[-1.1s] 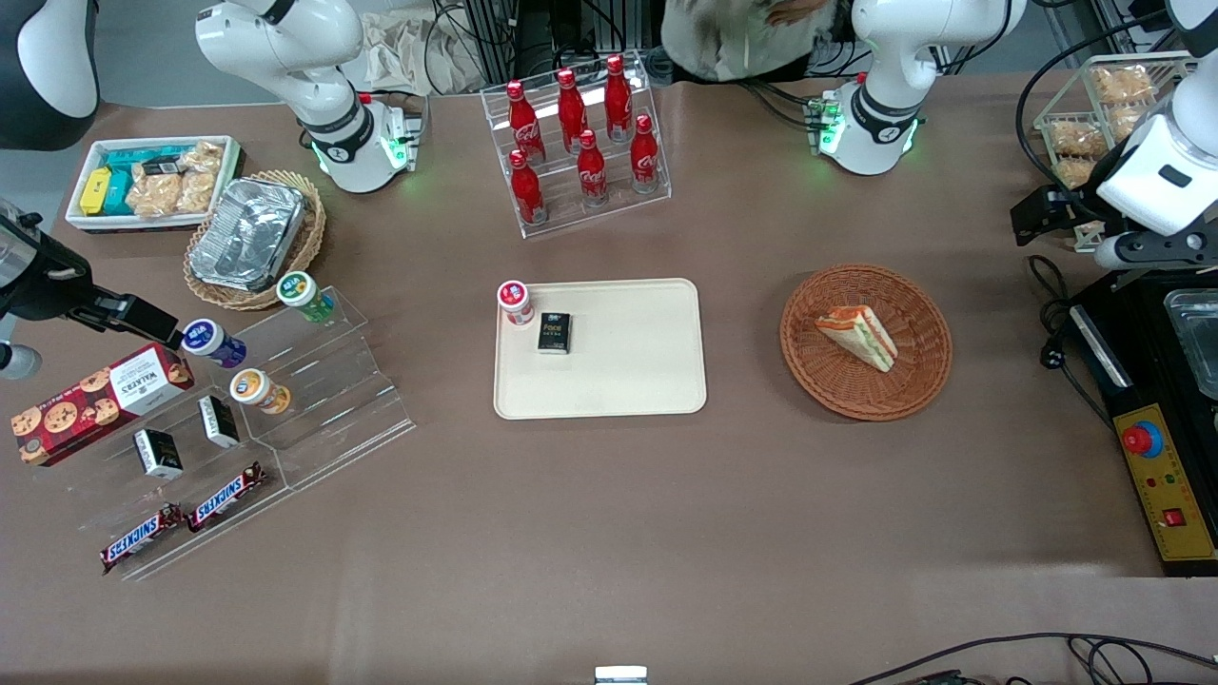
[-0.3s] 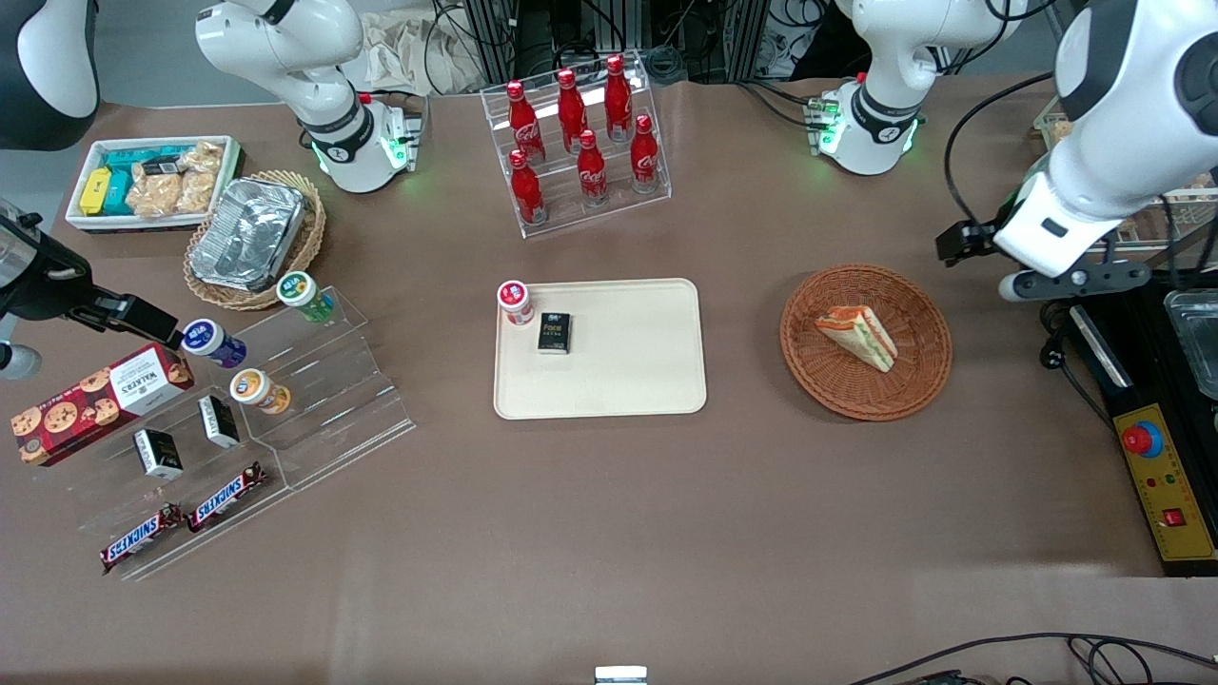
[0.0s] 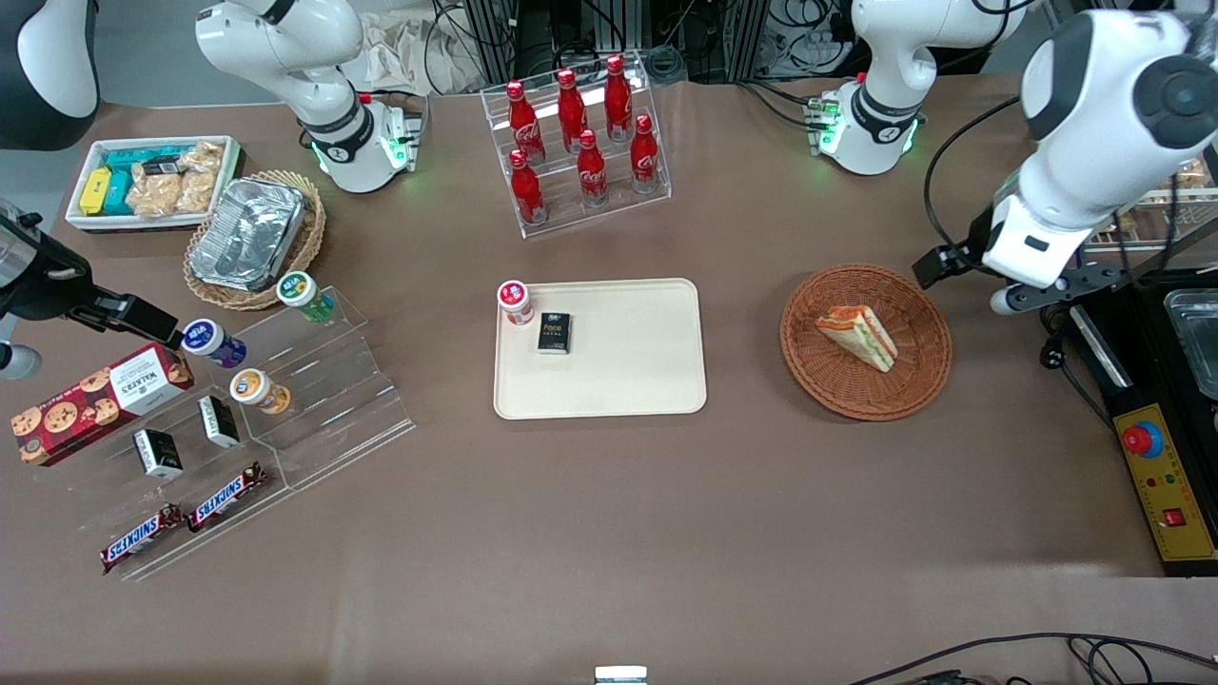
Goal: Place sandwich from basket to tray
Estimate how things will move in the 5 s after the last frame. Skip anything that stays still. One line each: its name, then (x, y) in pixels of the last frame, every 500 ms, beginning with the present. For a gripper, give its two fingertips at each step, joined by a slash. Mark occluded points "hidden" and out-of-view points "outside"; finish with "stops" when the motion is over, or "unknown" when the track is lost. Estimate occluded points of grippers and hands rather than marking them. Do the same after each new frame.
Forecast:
wrapped triangular sandwich: (858, 337) (858, 337) (858, 337) (858, 337) (859, 336) (865, 334) (880, 329) (917, 304) (907, 291) (847, 300) (767, 319)
gripper: (925, 283)/(985, 266) (886, 321)/(925, 292) (865, 335)/(896, 302) (854, 343)/(884, 309) (853, 344)/(881, 311) (864, 334)/(872, 323) (885, 328)/(890, 321) (925, 297)/(930, 292) (929, 281)/(936, 277) (846, 281)/(853, 279) (755, 300)/(762, 298)

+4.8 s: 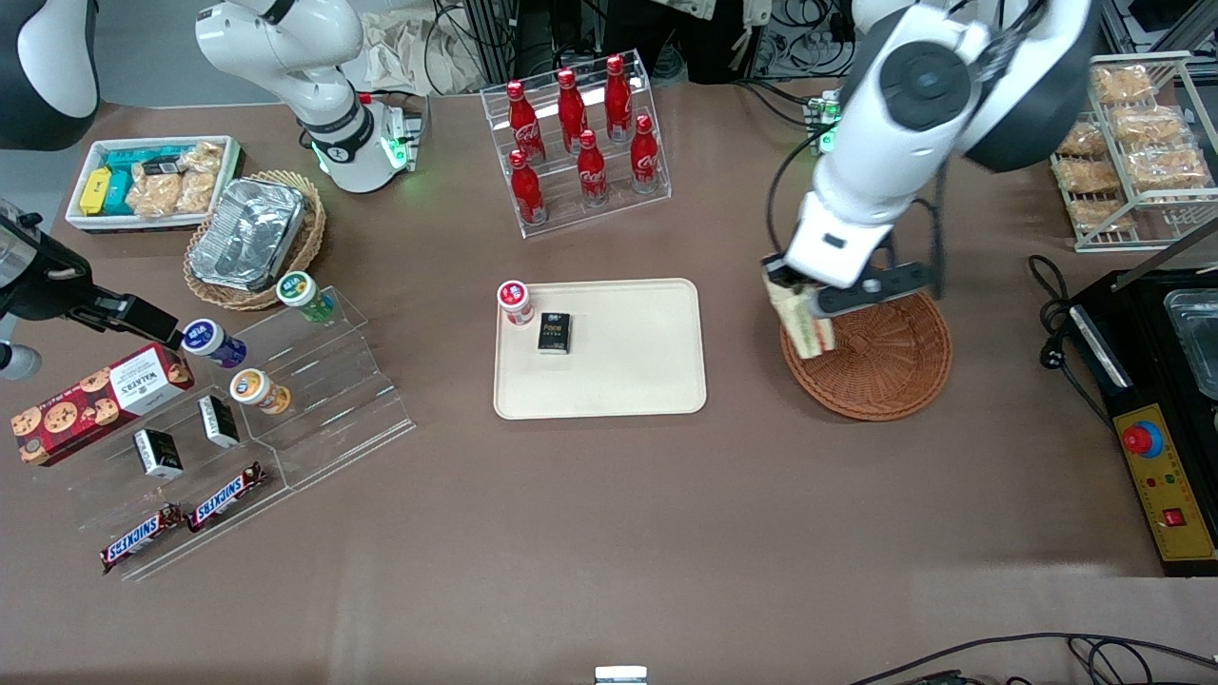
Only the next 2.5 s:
wrapped triangular sandwich: (799, 310) (729, 330) (683, 343) (666, 350) stops
gripper: (797, 290)/(804, 288) (718, 310)/(725, 309) (668, 331)/(674, 331) (658, 334)/(663, 334) (653, 342)/(691, 339) (748, 344)/(809, 337)

